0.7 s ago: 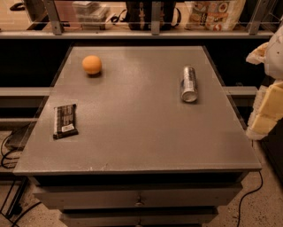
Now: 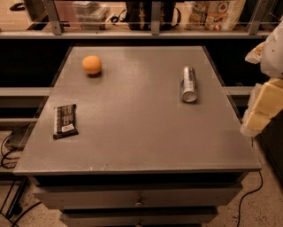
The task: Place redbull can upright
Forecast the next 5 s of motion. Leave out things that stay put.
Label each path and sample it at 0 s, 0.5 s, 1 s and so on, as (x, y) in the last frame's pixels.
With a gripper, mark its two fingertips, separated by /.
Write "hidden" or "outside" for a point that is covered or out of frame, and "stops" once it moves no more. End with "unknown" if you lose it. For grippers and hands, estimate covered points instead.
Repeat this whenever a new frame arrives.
white robot gripper with yellow fingers: (246, 132)/(247, 59) (216, 119)/(227, 57) (185, 107)/(208, 55) (182, 98)/(208, 53) (179, 90)/(208, 50) (179, 79)/(209, 45) (176, 74)/(207, 47) (172, 74)/(202, 52) (173, 78)/(197, 63) (178, 81)/(193, 71) (177, 76)/(189, 68)

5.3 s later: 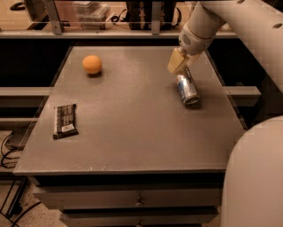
silver and blue Red Bull can: (186, 84) (183, 72) (179, 60) (179, 58) (176, 58) (165, 53) (154, 50) (152, 53) (150, 59) (149, 64) (149, 68)
white robot gripper with yellow fingers: (174, 73)/(186, 65) (168, 59)/(180, 51) (161, 45)/(172, 36) (161, 45)/(169, 31) (158, 44)/(165, 29) (152, 42)/(158, 25) (145, 41)/(150, 22) (143, 44)/(149, 26) (142, 49)/(149, 32) (143, 54)/(149, 39) (143, 58)/(150, 43)

